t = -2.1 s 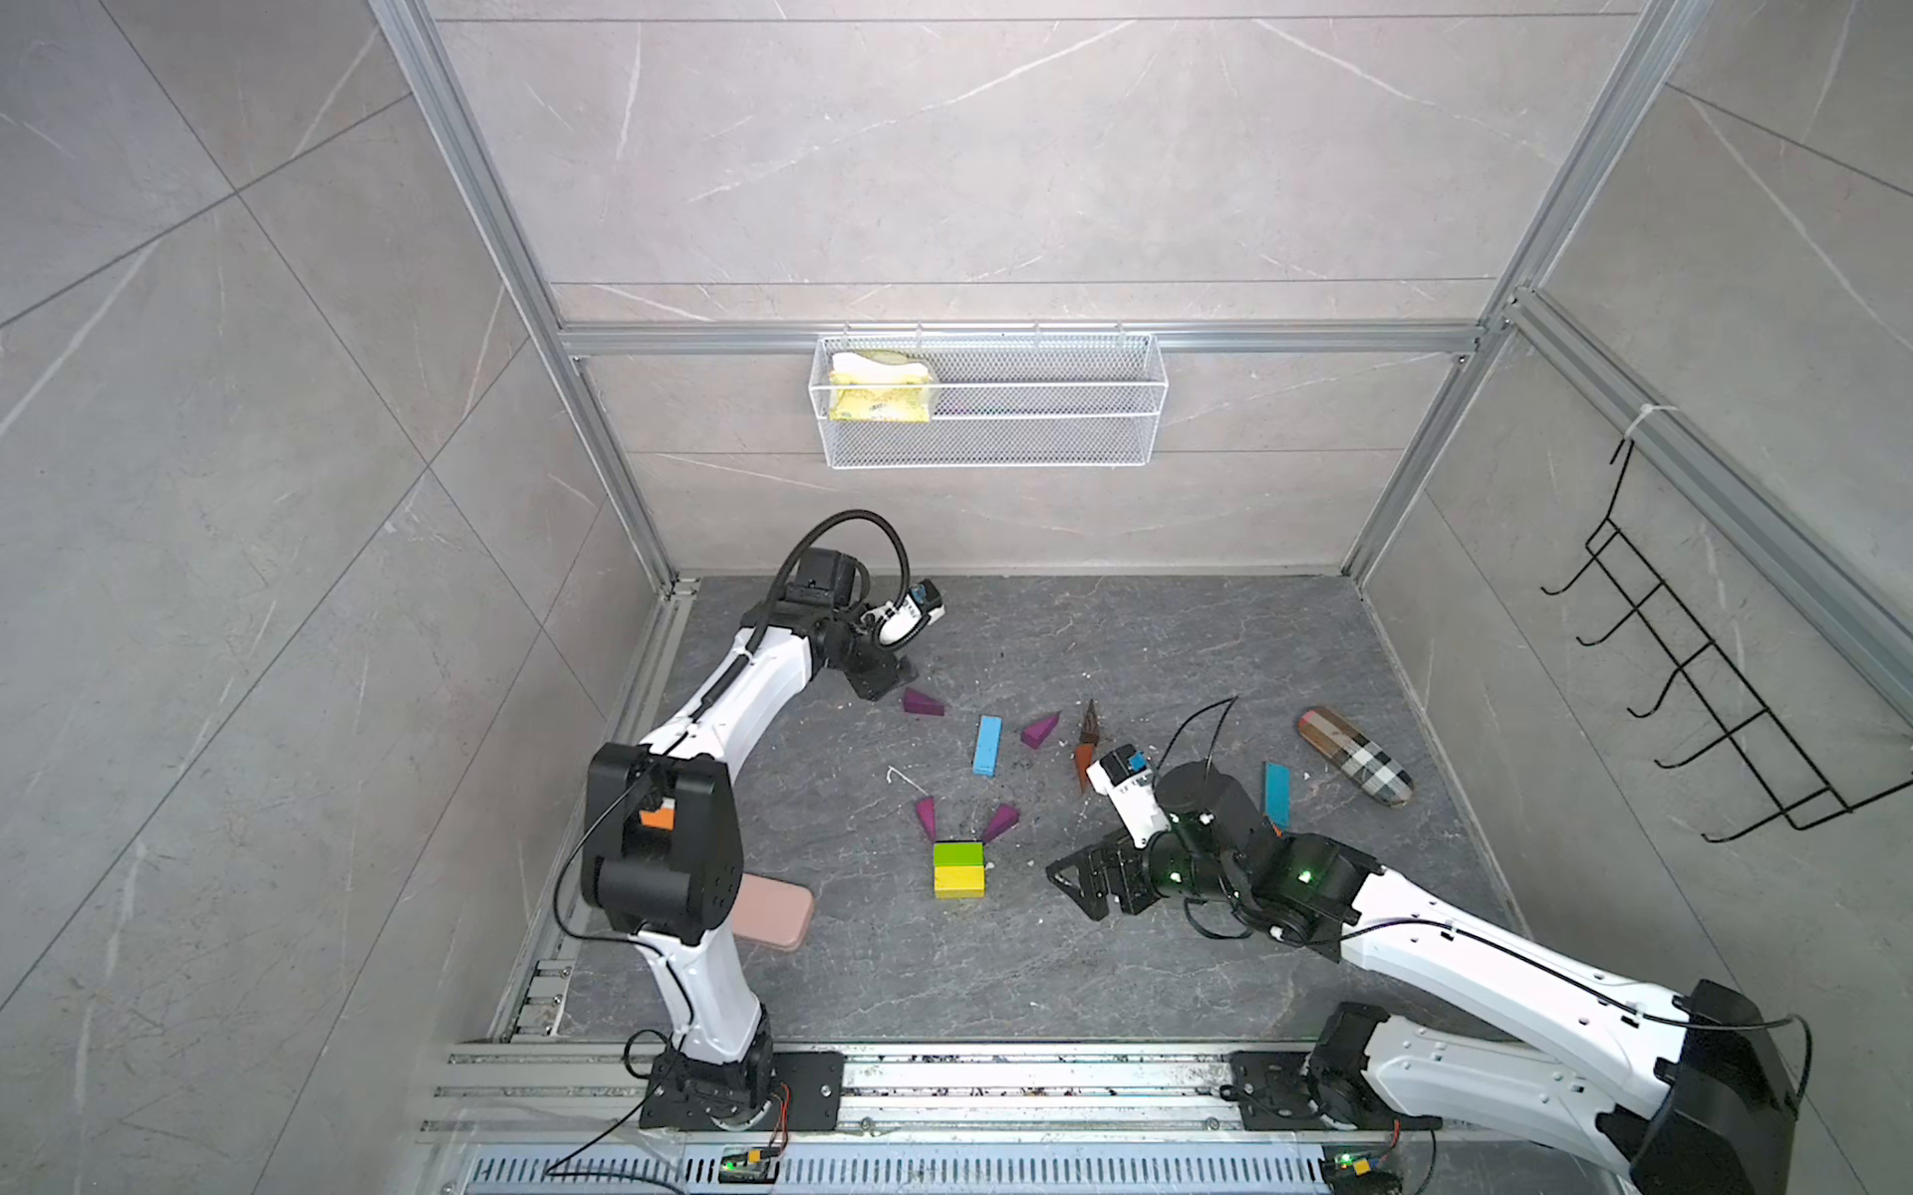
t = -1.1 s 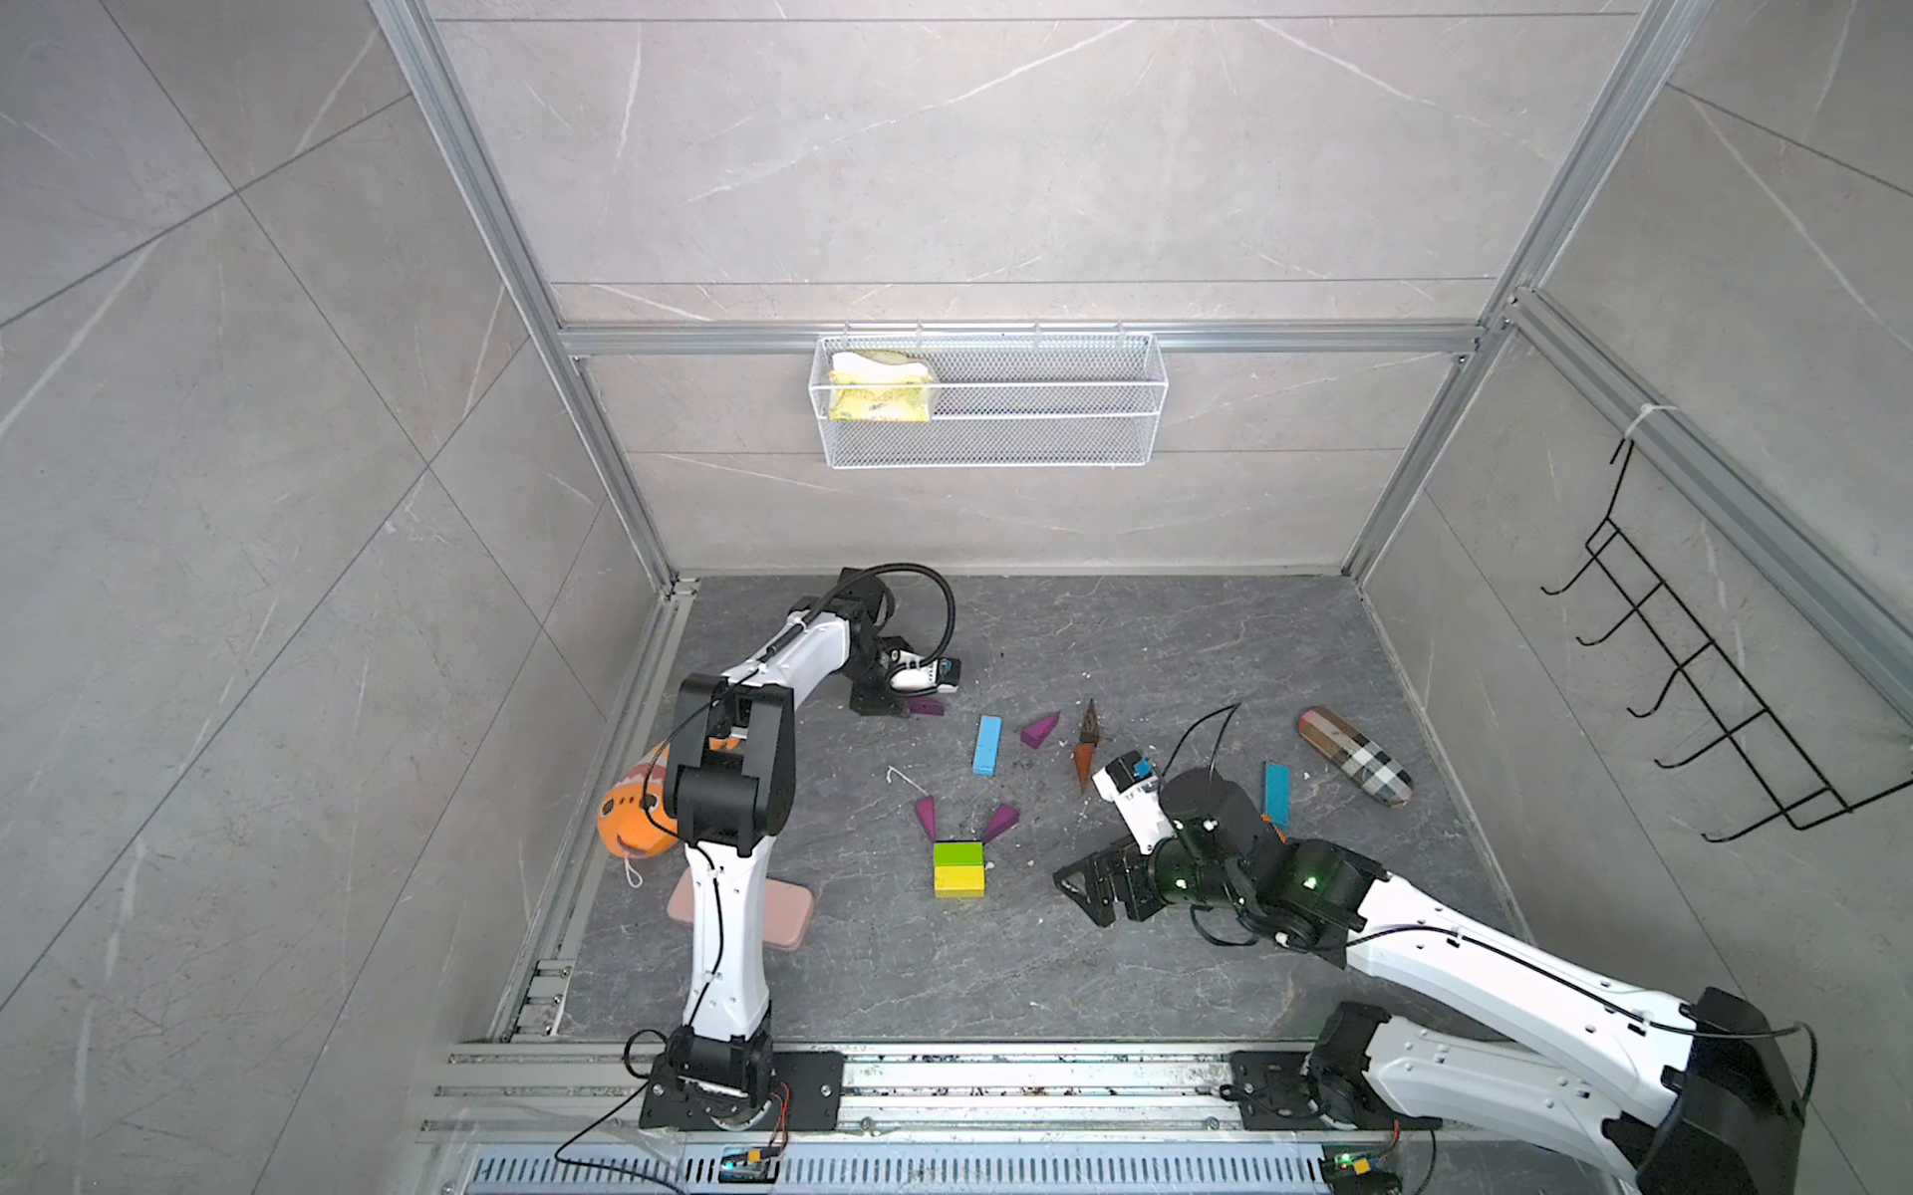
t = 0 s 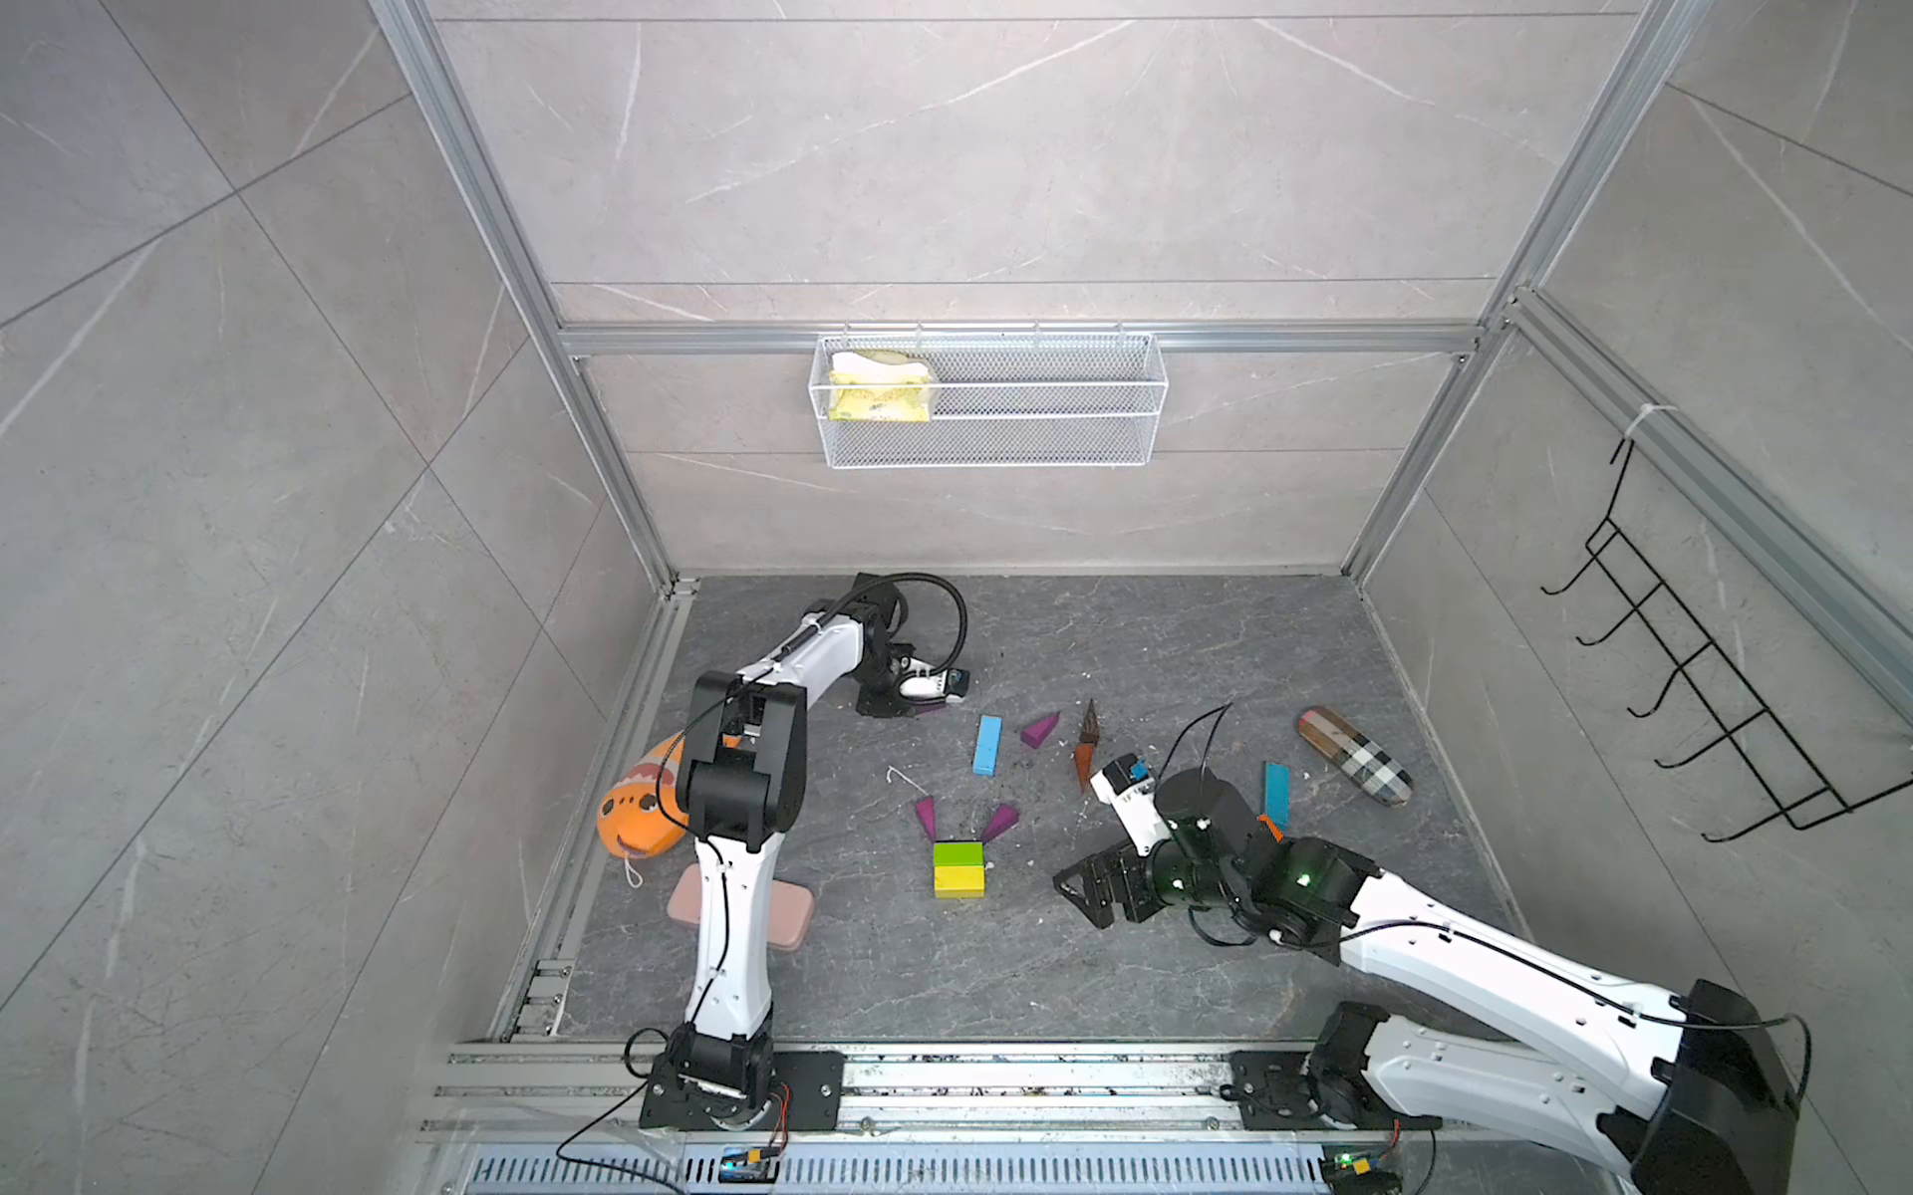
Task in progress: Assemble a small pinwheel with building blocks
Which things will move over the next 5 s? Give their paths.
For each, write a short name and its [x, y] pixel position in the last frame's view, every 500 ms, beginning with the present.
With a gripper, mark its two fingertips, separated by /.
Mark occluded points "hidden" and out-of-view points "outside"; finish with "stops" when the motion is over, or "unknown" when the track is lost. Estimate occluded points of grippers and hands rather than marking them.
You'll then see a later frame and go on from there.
robot's left gripper: [914, 694]/[910, 715] [914, 696]/[912, 712] [919, 713]/[919, 728] [895, 726]/[898, 743] [860, 821]/[864, 841] [862, 890]/[865, 911] [877, 891]/[881, 911] [885, 898]/[889, 918] stops
robot's right gripper: [1055, 883]/[1112, 853] [1056, 884]/[1114, 854] [1061, 885]/[1118, 855] [1072, 896]/[1128, 865] [1084, 916]/[1138, 882] [1085, 930]/[1136, 894] stops

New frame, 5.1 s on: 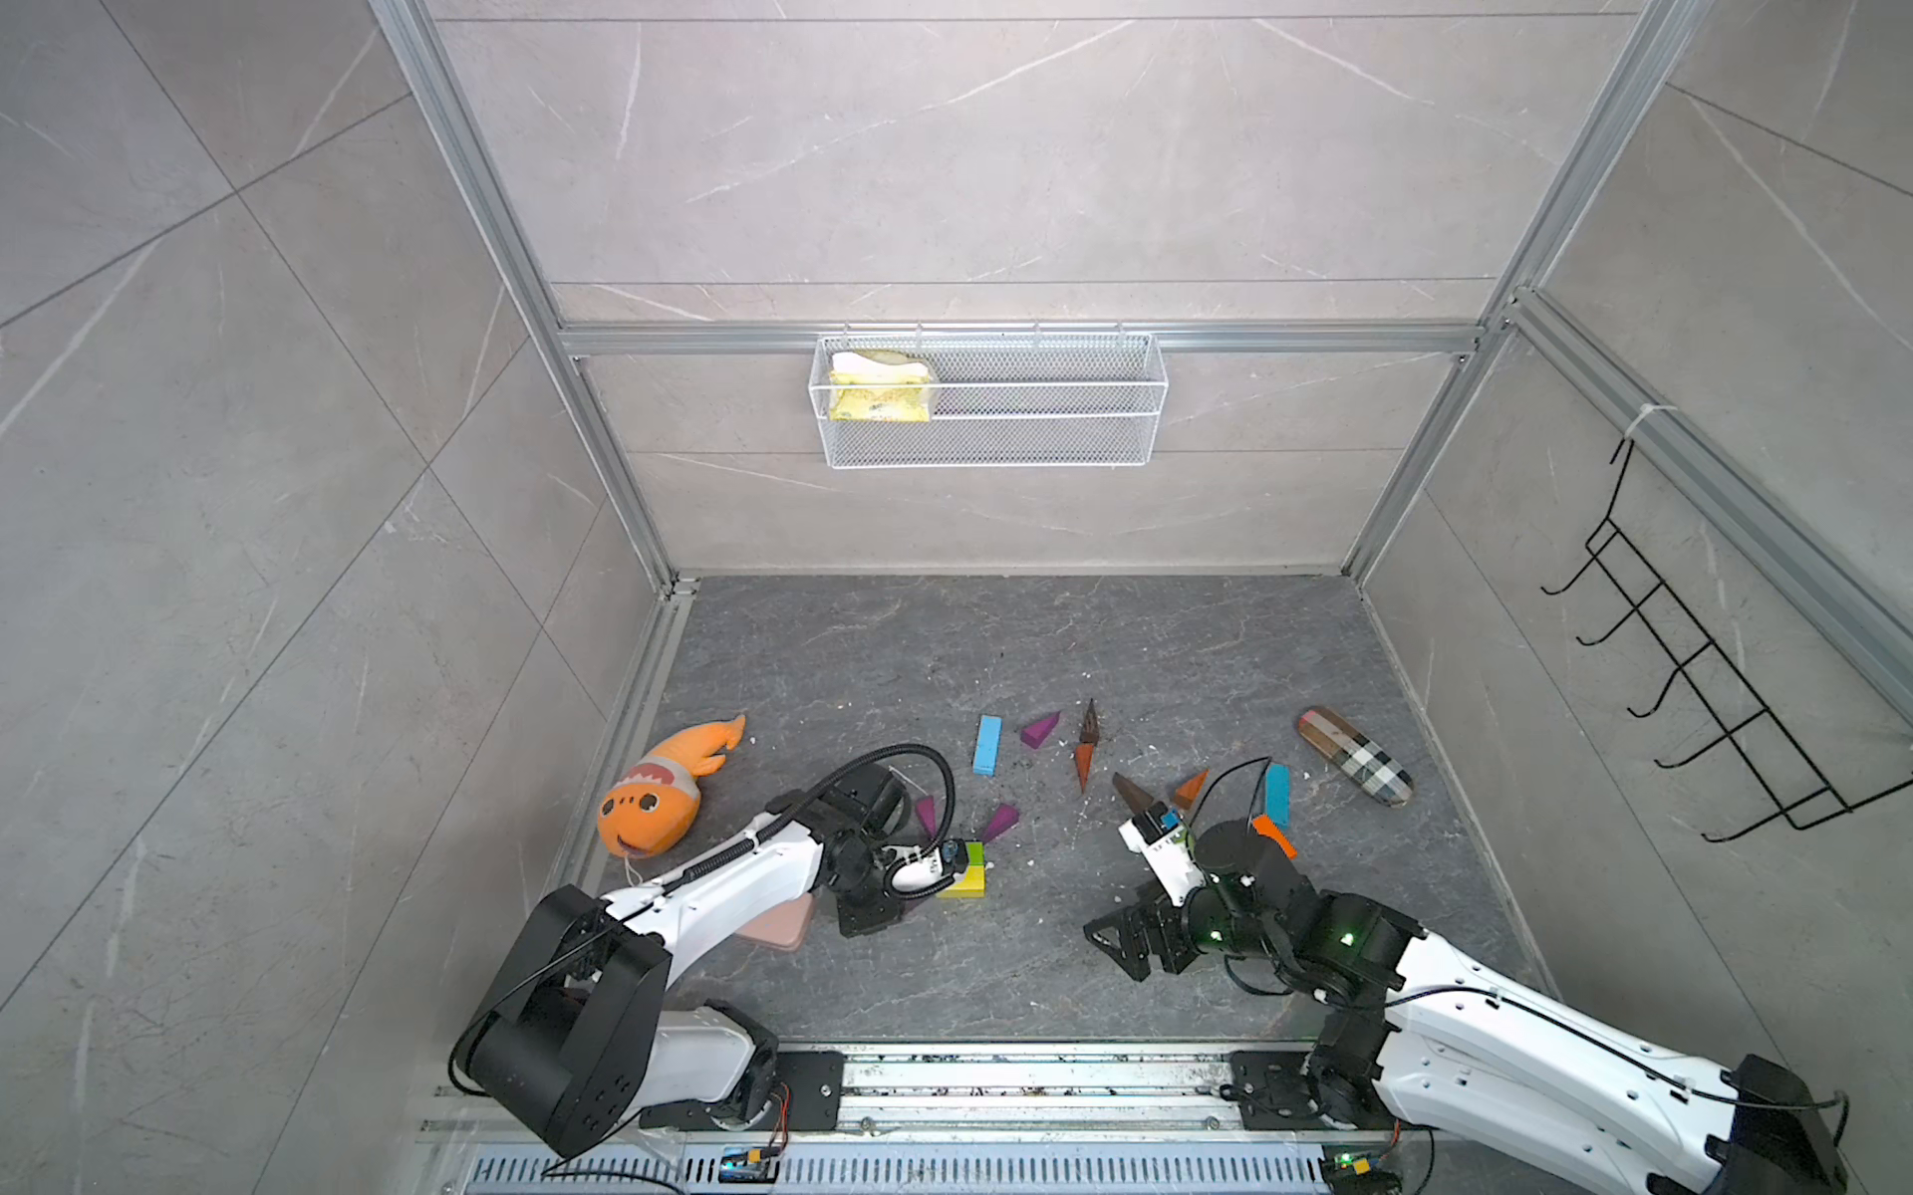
robot's left gripper: [891, 896]/[895, 923] [892, 884]/[897, 917] [895, 808]/[910, 846] [845, 759]/[903, 819] [868, 770]/[934, 819] stops
robot's right gripper: [1086, 932]/[1136, 895] [1087, 932]/[1138, 895] [1066, 877]/[1128, 848] [1005, 763]/[1079, 767] [985, 704]/[1051, 734] [1015, 699]/[1056, 724] [1031, 712]/[1066, 735] [1027, 723]/[1052, 741] [1026, 724]/[1044, 737] [1020, 720]/[1034, 726] [1029, 740]/[1044, 739]

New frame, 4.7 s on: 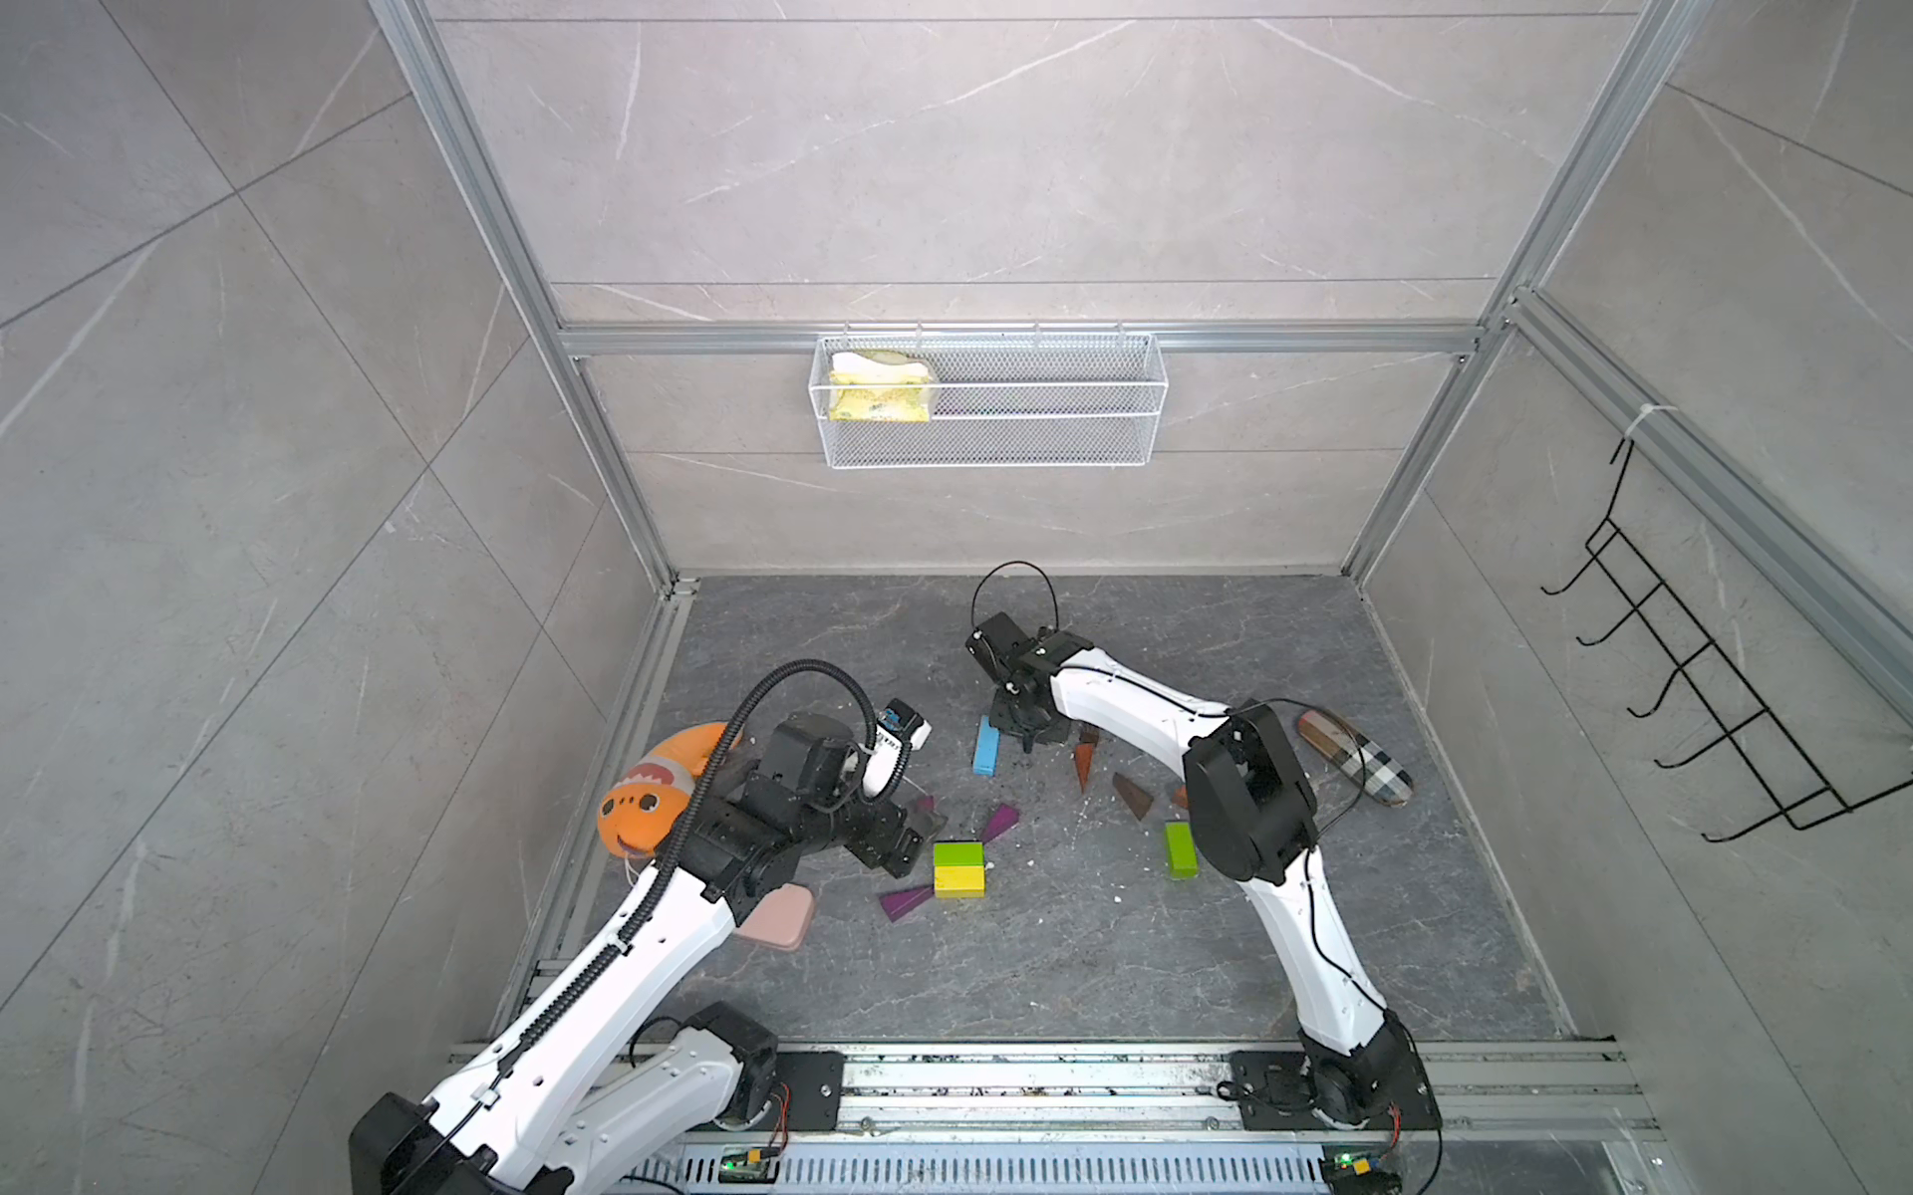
purple wedge block: hidden hidden hidden [1061, 759] [1069, 764] hidden [1019, 714] [1006, 736] [991, 756] stops
robot's left gripper: [878, 772]/[942, 822] [878, 778]/[943, 819] [878, 793]/[943, 830] [870, 785]/[937, 823] [870, 785]/[937, 823] [872, 781]/[939, 818] [917, 756]/[965, 763] [943, 730]/[978, 724] [959, 742]/[984, 736] stops
robot's right gripper: [1023, 722]/[1037, 726] [1041, 744]/[1045, 742] [1030, 728]/[1066, 715] [1038, 740]/[1069, 732] [1050, 743]/[1082, 736] [1046, 740]/[1063, 737] [1016, 721]/[1032, 714] [1000, 764]/[1014, 750] [983, 766]/[996, 750] [976, 765]/[990, 748] [968, 776]/[1002, 730]

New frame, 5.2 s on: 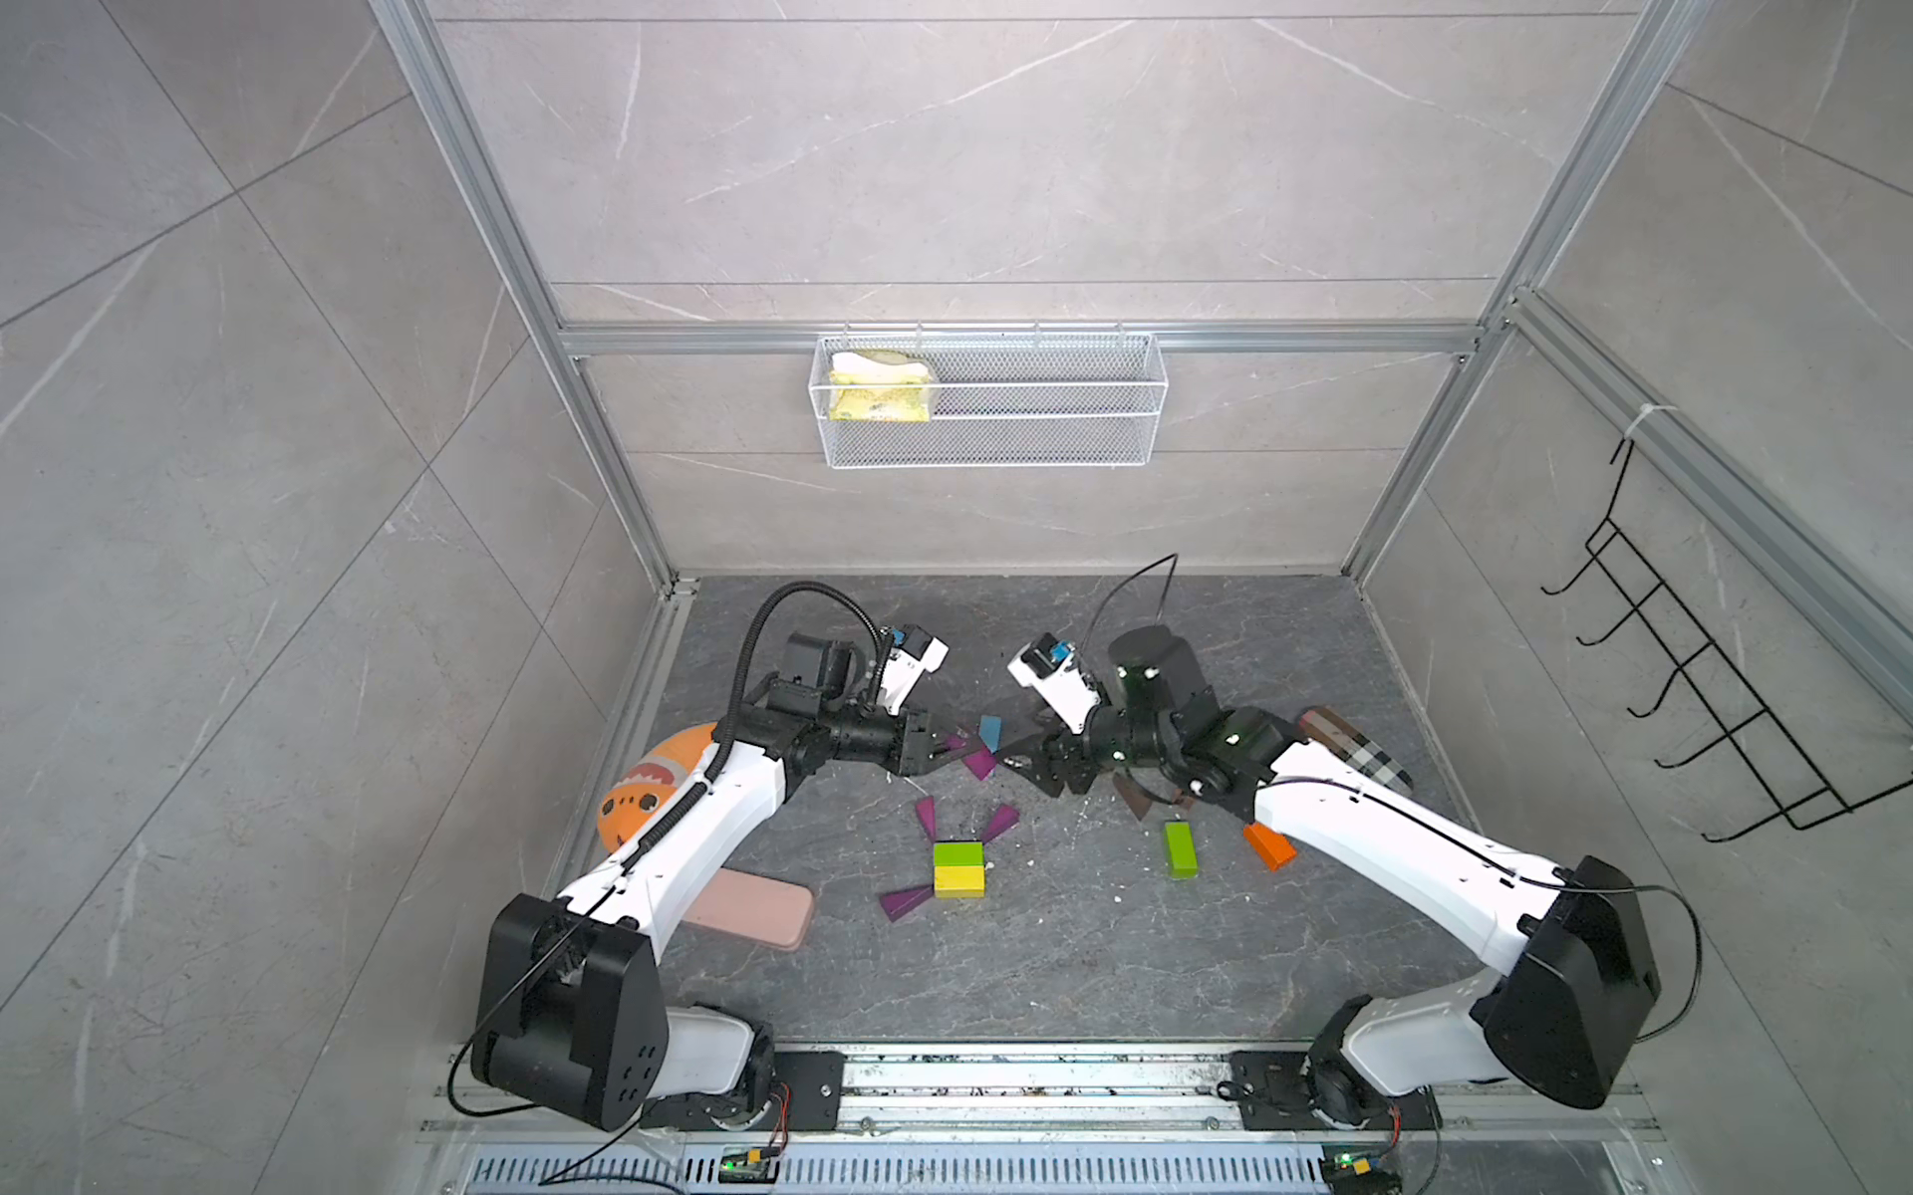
purple wedge block: [971, 753] [980, 762] [986, 774] [986, 783] [1079, 798] hidden hidden hidden hidden [1049, 872] [1049, 873]
robot's left gripper: [967, 741]/[977, 746] [985, 749]/[990, 757] [988, 752]/[991, 760] [975, 734]/[995, 763] [884, 722]/[944, 762] [826, 766]/[899, 796] [786, 761]/[868, 785] [785, 762]/[868, 785] [798, 766]/[877, 793] stops
robot's right gripper: [995, 757]/[1023, 717] [988, 778]/[993, 757] [990, 774]/[991, 766] [985, 778]/[987, 771] [1080, 812]/[1092, 810] [1109, 900]/[1122, 903] [1058, 882]/[1070, 886] [1028, 875]/[1060, 884] [1040, 837]/[1088, 830] [1046, 853]/[1059, 815] [1062, 878]/[1052, 840]

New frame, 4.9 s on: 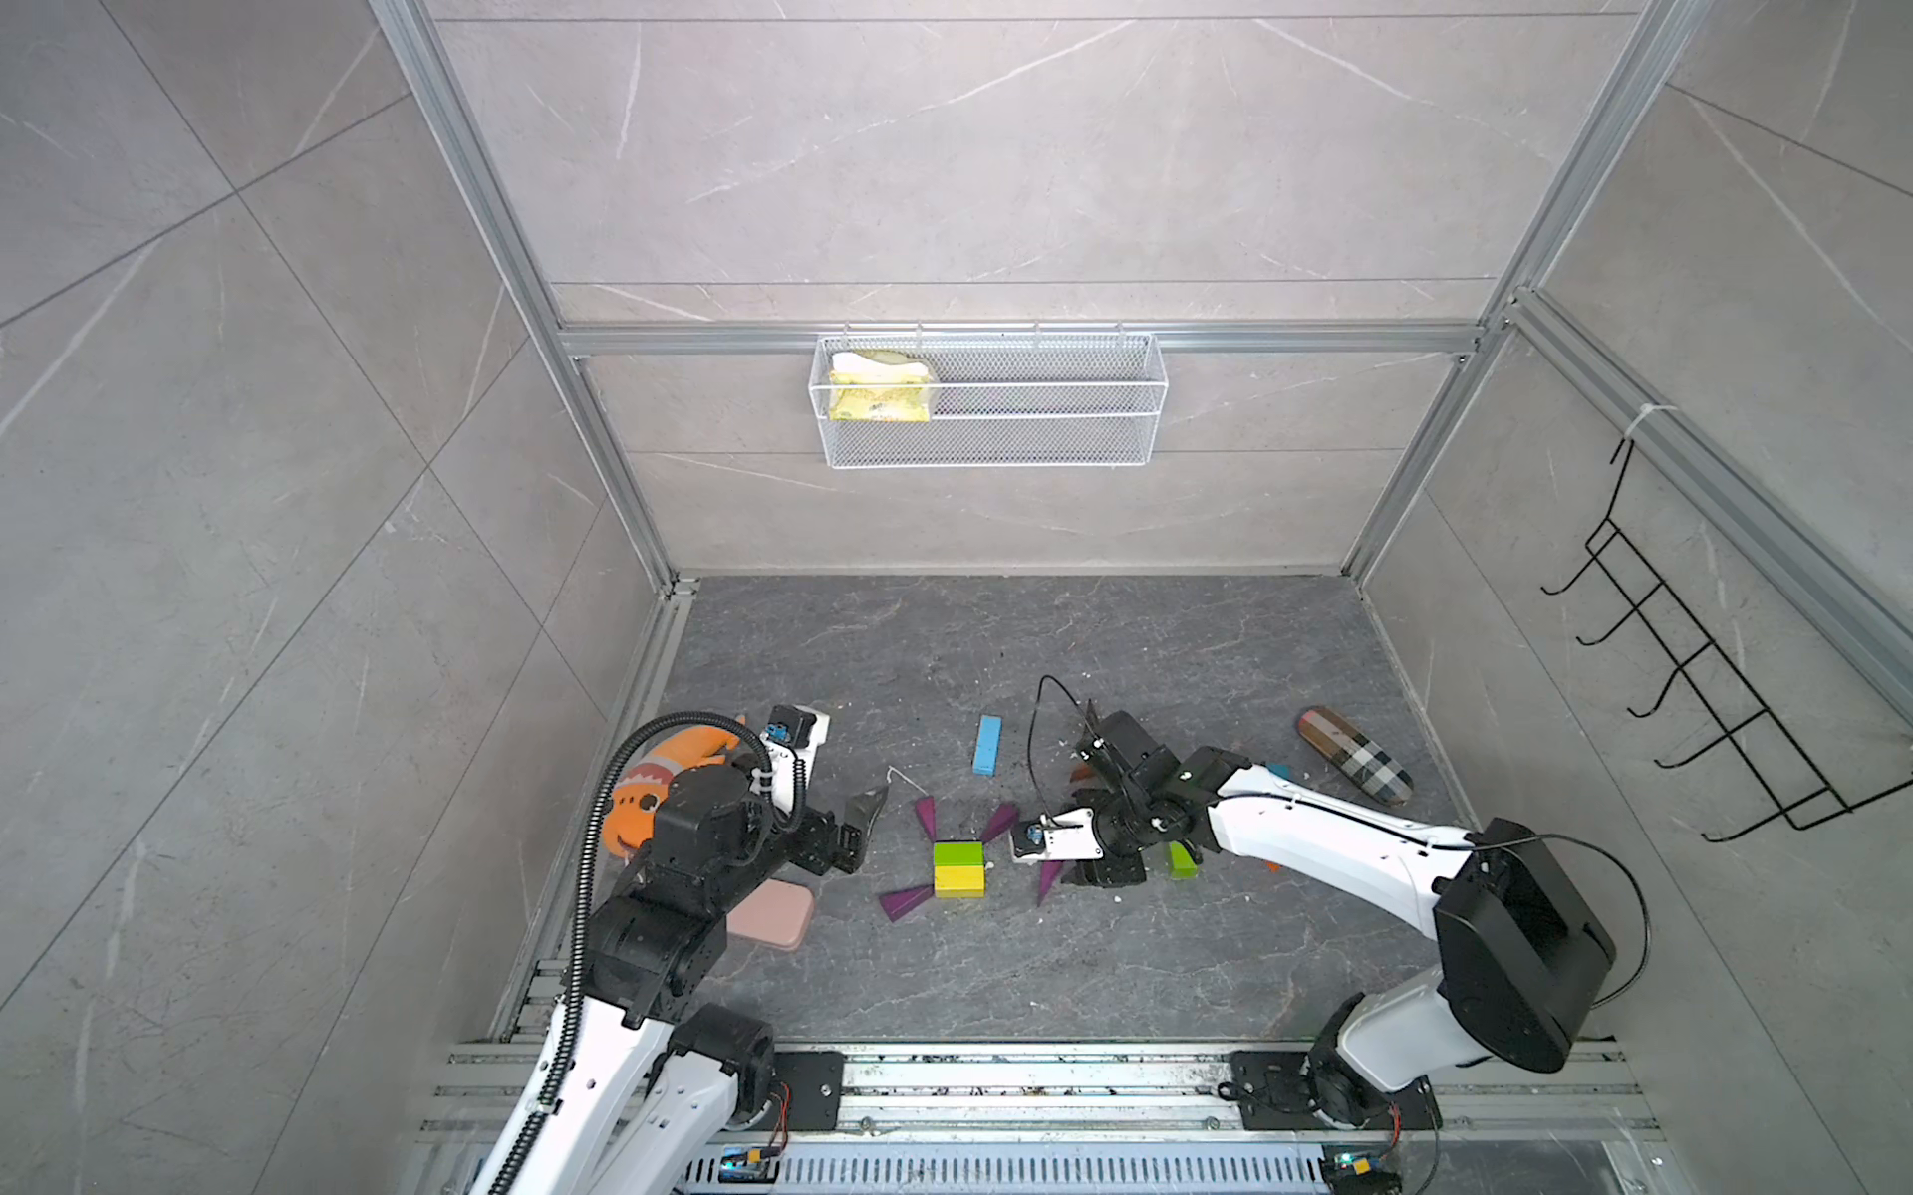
robot's left gripper: [807, 759]/[884, 791] [805, 759]/[882, 791] [805, 759]/[883, 791] [806, 759]/[883, 791] [806, 759]/[884, 792] [806, 759]/[884, 792] [802, 759]/[880, 791] [764, 766]/[850, 788] [770, 767]/[854, 790] stops
robot's right gripper: [1065, 882]/[1057, 843] [1057, 871]/[1045, 833] [1060, 881]/[1046, 843] [1048, 880]/[1034, 844] [1049, 881]/[1038, 850] [1047, 878]/[1041, 858] [1040, 894]/[1041, 875] [1030, 896]/[1035, 877] [1049, 901]/[1072, 873] [1049, 934]/[1079, 912] [1052, 934]/[1072, 920]

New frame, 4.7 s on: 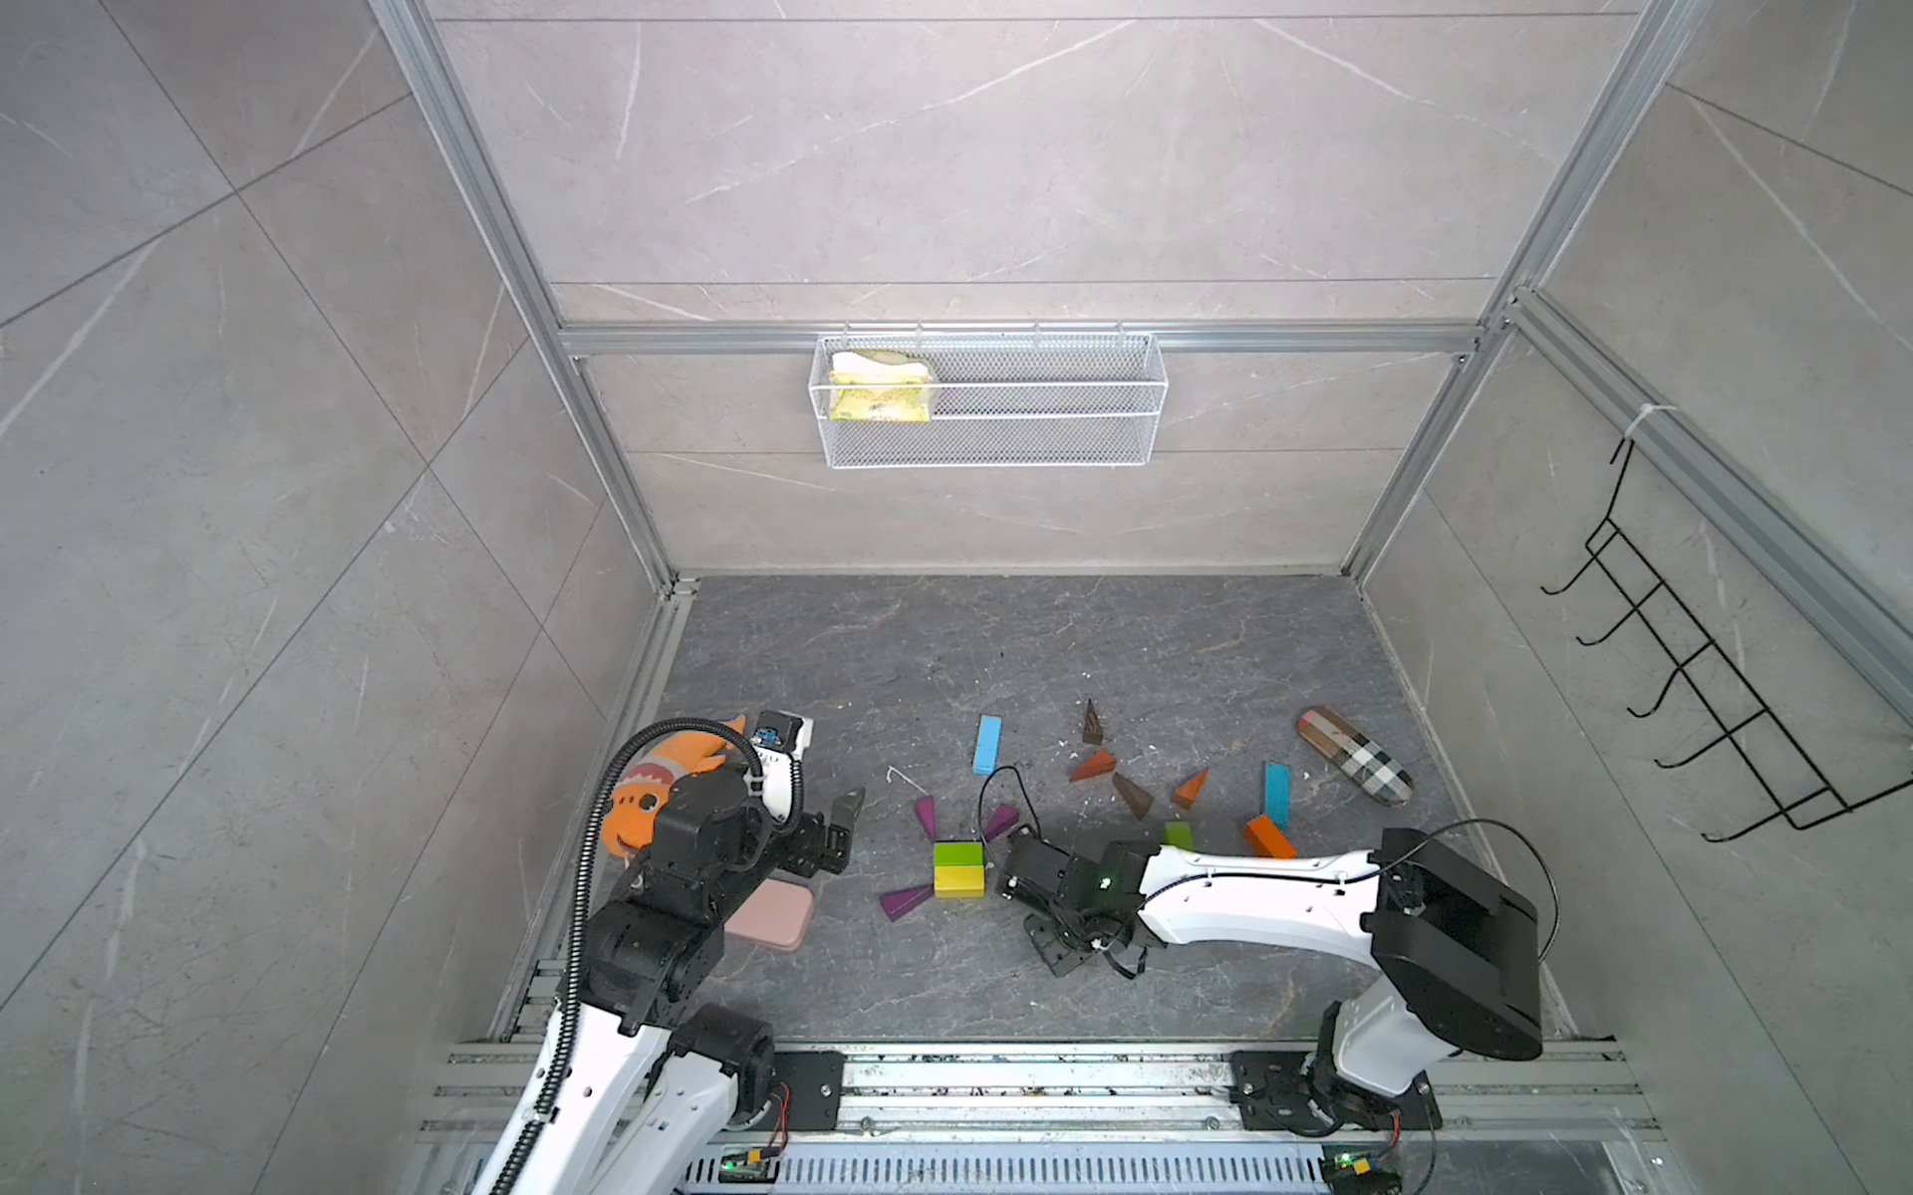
robot's right gripper: [1046, 941]/[1077, 919] [1068, 914]/[1088, 899] [1065, 903]/[1080, 886] [1059, 921]/[1080, 895] [1077, 897]/[1109, 869] [1074, 904]/[1097, 881] [1085, 892]/[1110, 870] [1087, 897]/[1109, 877] [1082, 898]/[1104, 876] [1076, 888]/[1097, 868] [1074, 902]/[1089, 883]

